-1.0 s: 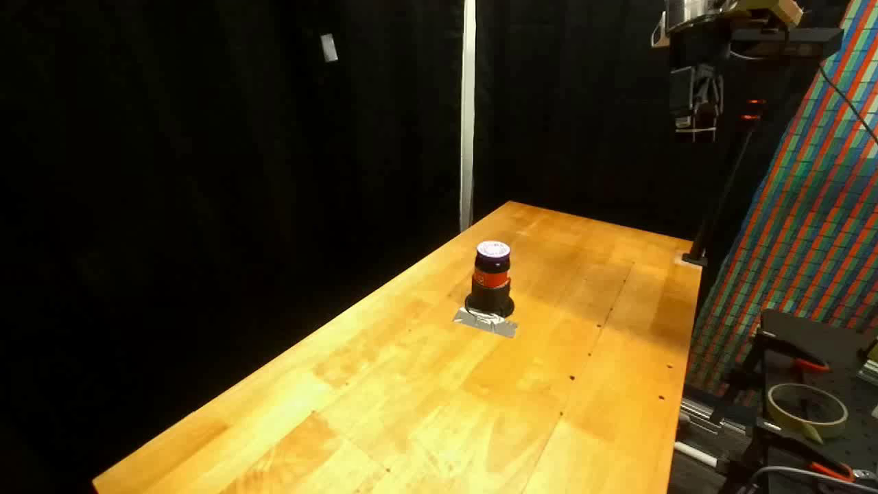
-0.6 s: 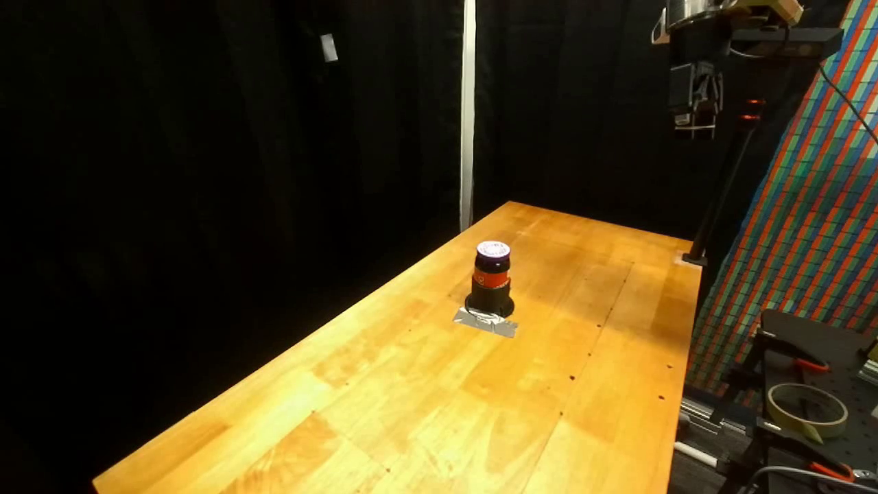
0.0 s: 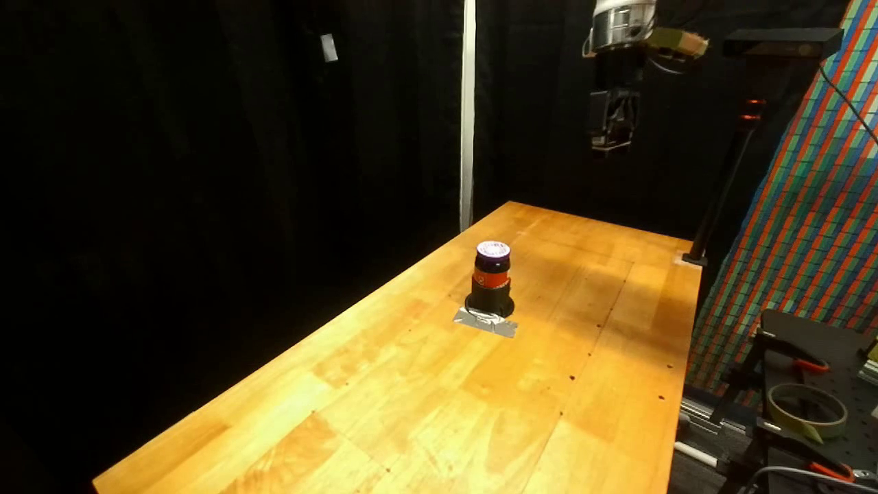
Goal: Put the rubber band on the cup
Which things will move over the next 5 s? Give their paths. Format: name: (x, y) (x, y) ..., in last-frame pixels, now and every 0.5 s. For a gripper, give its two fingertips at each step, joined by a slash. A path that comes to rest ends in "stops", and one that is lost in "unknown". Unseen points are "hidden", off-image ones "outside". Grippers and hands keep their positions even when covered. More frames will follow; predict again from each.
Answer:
thin rubber band: (612, 145) (541, 190) (513, 222) (491, 245) (484, 254) (484, 257) (482, 257) (481, 257) (480, 258) (487, 259) (493, 260)
gripper: (622, 154)/(601, 160) (553, 195)/(532, 205) (524, 219)/(505, 231) (501, 239)/(482, 253) (493, 250)/(474, 266) (493, 253)/(475, 269) (493, 254)/(474, 270) (490, 253)/(472, 268) (487, 254)/(468, 269) (496, 259)/(478, 275) (503, 257)/(484, 271)

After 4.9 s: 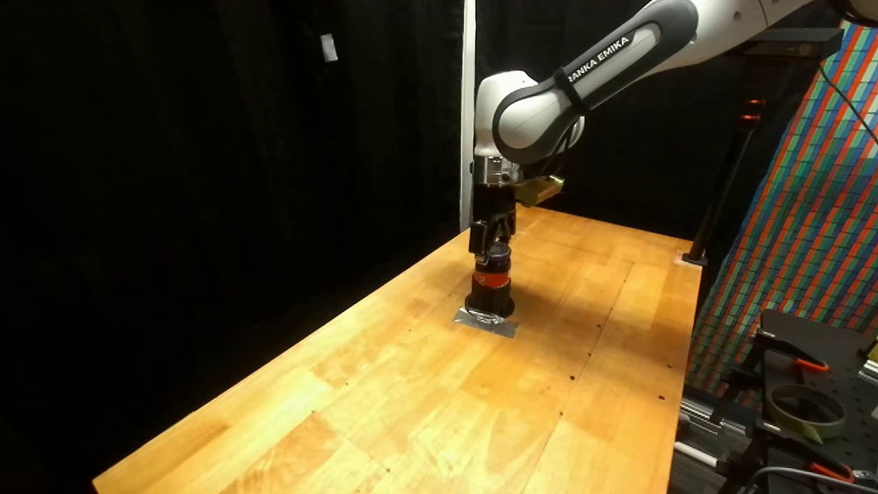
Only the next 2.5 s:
gripper: (502, 257)/(483, 271) (513, 259)/(494, 271) (523, 263)/(504, 276) (526, 273)/(518, 280) (527, 272)/(527, 272) (522, 267)/(521, 267)

